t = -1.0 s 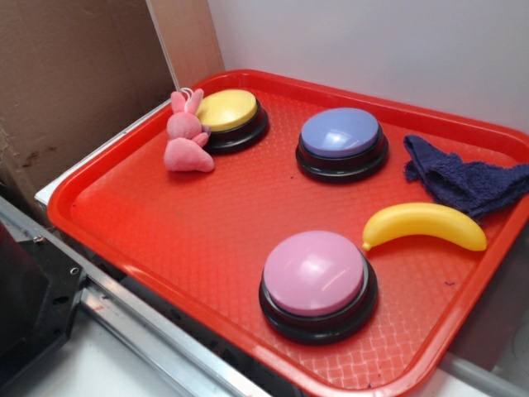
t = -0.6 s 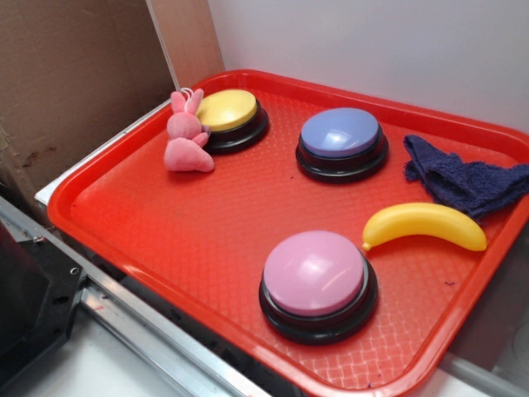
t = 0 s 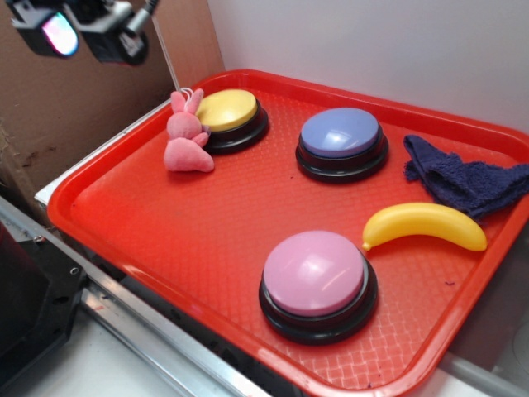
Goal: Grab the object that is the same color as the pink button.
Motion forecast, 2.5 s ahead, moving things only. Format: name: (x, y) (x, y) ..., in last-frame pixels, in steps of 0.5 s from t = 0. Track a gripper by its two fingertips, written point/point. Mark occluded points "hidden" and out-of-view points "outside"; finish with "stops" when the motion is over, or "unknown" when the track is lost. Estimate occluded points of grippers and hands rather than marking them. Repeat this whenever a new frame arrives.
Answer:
pink plush bunny: (187, 135) (187, 135) (185, 136) (182, 129) (170, 89) (141, 51)
robot's right gripper: (72, 51)/(126, 54) (146, 117)/(203, 116) (155, 152)/(209, 148) (167, 154)/(204, 153) (156, 108)/(189, 111) (124, 65)/(151, 70)

